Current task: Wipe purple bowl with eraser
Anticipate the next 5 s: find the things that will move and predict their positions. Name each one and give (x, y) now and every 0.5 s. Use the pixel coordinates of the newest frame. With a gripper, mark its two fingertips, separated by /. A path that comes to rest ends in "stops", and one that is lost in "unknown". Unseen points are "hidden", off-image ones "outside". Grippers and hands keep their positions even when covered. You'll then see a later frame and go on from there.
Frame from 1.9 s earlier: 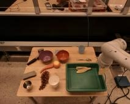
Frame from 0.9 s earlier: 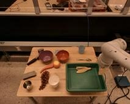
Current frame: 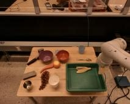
robot's right gripper: (99, 73)/(96, 61) (87, 67)/(84, 56) (71, 64)/(69, 53) (68, 64)/(65, 52) (68, 64)/(65, 52) (62, 63)/(58, 51) (46, 65)/(41, 53) (32, 68)/(24, 57) (25, 73)/(17, 65) (30, 74)/(24, 66) (31, 76)/(26, 68)

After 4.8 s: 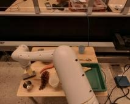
grey rectangular eraser: (29, 75) (29, 75) (29, 75) (30, 72) (30, 68) (30, 66) (30, 66) (32, 64) (38, 58) (42, 57) (46, 57)
robot's right gripper: (30, 75)/(25, 67) (31, 77)/(26, 69) (32, 77)/(28, 69) (33, 75)/(31, 71) (32, 71)/(31, 68) (34, 64)/(33, 61) (34, 64)/(33, 61) (35, 63)/(34, 60) (40, 56)/(40, 53) (46, 56)/(46, 53) (48, 57)/(48, 54)

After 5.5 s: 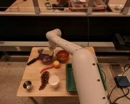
grey rectangular eraser: (48, 53) (45, 54) (43, 54) (43, 54) (46, 54) (48, 53) (46, 51) (44, 52) (44, 52) (45, 51) (47, 50)
robot's right gripper: (50, 53)/(51, 50) (48, 52)/(48, 50) (44, 53)/(45, 51) (44, 57)/(44, 54) (47, 55)/(47, 52) (51, 53)/(51, 51) (48, 51)/(48, 48) (44, 52)/(44, 49) (47, 52)/(47, 50) (49, 54)/(49, 51) (50, 50)/(50, 47)

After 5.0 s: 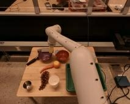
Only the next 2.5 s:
grey rectangular eraser: (47, 50) (45, 50) (42, 51) (43, 51) (45, 52) (47, 52)
robot's right gripper: (50, 50)/(50, 47) (48, 50)/(48, 47) (45, 51)/(44, 48) (45, 55)/(45, 52) (49, 55)/(49, 52) (50, 52)/(50, 49)

